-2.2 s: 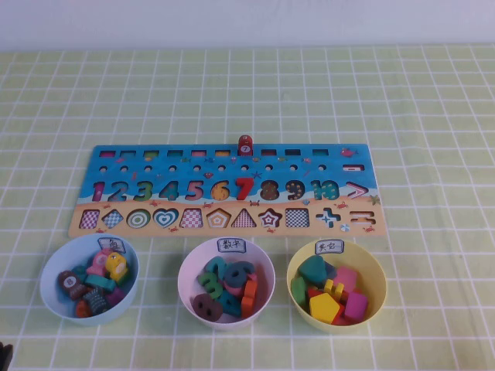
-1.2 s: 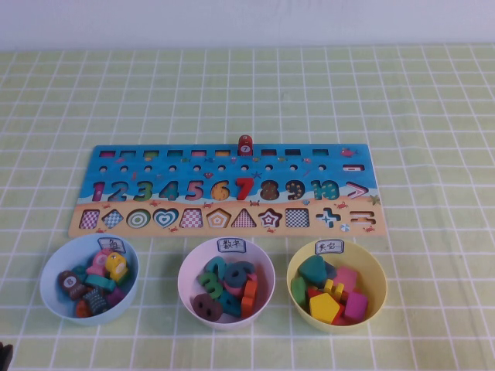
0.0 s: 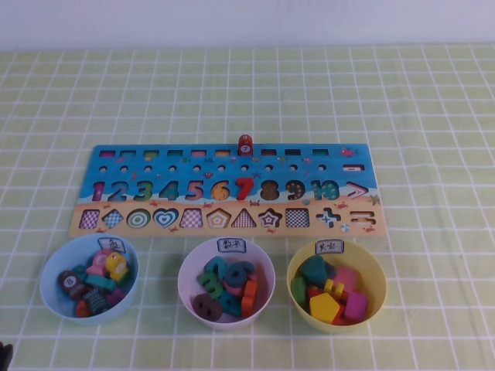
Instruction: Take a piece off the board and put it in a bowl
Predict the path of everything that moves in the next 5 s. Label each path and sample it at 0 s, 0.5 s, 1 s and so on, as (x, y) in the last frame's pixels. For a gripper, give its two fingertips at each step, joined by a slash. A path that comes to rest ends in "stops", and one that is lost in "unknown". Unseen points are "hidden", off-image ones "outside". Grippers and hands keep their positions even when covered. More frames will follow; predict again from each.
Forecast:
robot's right gripper: outside (437, 135)/(437, 135) (322, 145)/(322, 145) (256, 175)/(279, 155) (236, 187)/(257, 166) (239, 193)/(259, 172) (238, 195)/(255, 177) (246, 188)/(261, 171) (245, 171)/(260, 154) (204, 147)/(222, 130) (229, 242)/(244, 220)

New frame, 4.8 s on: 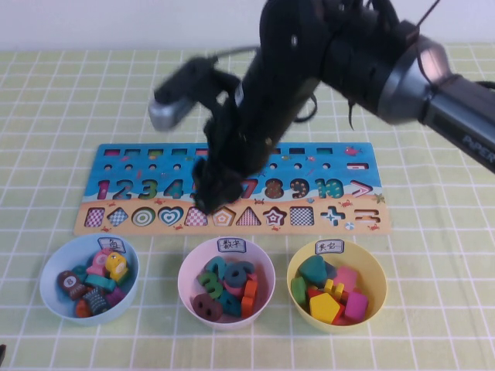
robot's right gripper: (204, 205)/(220, 184) (229, 253)/(244, 231) (214, 266)/(230, 244) (217, 261)/(227, 248) (228, 199)/(228, 199) (353, 180)/(354, 180) (411, 280)/(411, 280) (441, 253)/(441, 253) outside outside outside

